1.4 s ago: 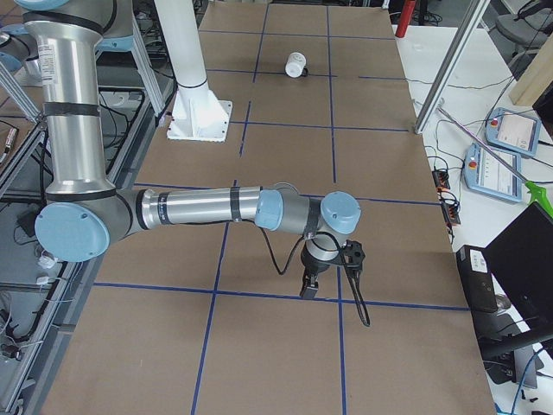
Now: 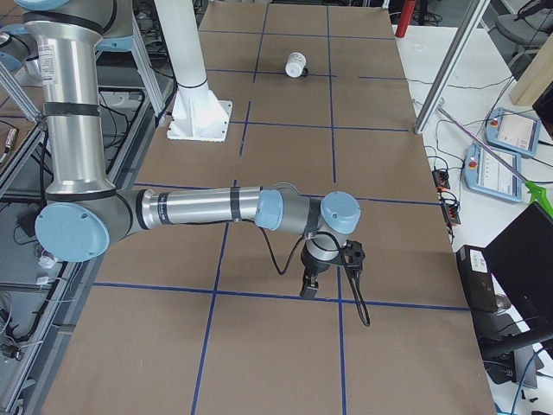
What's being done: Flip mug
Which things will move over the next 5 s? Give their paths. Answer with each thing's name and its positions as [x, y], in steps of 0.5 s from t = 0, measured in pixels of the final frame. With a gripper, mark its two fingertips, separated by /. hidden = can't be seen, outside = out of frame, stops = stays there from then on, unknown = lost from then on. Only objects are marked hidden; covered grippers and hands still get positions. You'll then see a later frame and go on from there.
white mug with black handle: [296, 65] [296, 65] [296, 65] [296, 65] [296, 65] [295, 65] [294, 65] [294, 65] [296, 65] [301, 68] [307, 78]
left gripper: outside [307, 17]/[305, 16] [302, 26]/[300, 26] [297, 36]/[295, 37] [293, 43]/[291, 46] [291, 49]/[290, 52] [290, 55]/[289, 57] [294, 58]/[292, 59] [297, 60]/[296, 60] [303, 64]/[301, 63] [311, 79]/[309, 76]

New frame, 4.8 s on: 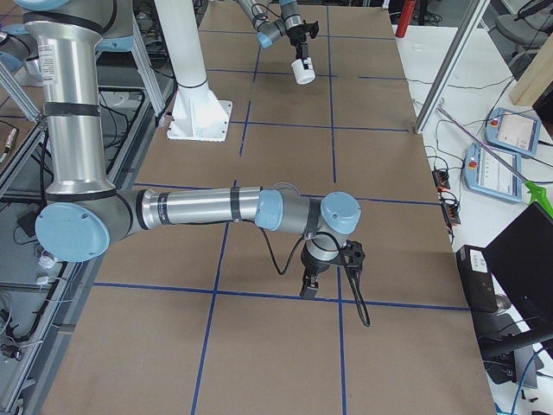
white mug with black handle: [303, 71] [310, 84] [307, 97] [303, 109] stops
left gripper: [307, 69]/[305, 67] [315, 88]/[313, 86] [311, 103]/[309, 99] [305, 117]/[305, 112] [312, 92]/[312, 88] [322, 51]/[322, 48] outside outside outside outside outside

